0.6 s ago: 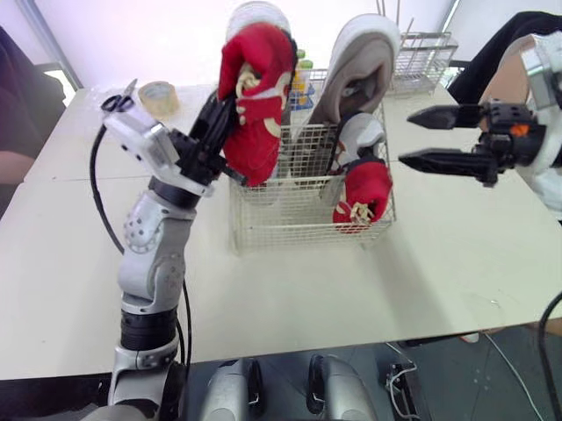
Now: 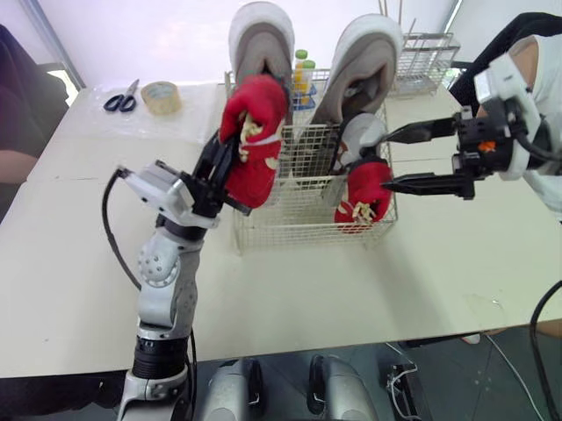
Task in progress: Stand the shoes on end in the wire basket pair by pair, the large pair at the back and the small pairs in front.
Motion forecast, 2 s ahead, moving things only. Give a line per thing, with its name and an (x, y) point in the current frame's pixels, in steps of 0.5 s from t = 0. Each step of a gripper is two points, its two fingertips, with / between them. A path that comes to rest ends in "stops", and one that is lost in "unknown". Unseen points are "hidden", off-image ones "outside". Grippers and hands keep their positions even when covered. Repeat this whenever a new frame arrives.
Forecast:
small red shoe: (255, 140) (271, 165) (265, 182) (266, 195) (265, 197)
left gripper: (222, 127)/(241, 132) (243, 153)/(260, 160) (240, 176)/(253, 182) (226, 186)/(259, 204) (200, 204)/(243, 223)
right gripper: (382, 139)/(379, 185) (375, 126)/(368, 173) (376, 125)/(369, 171) (373, 122)/(366, 167) (369, 119)/(360, 165)

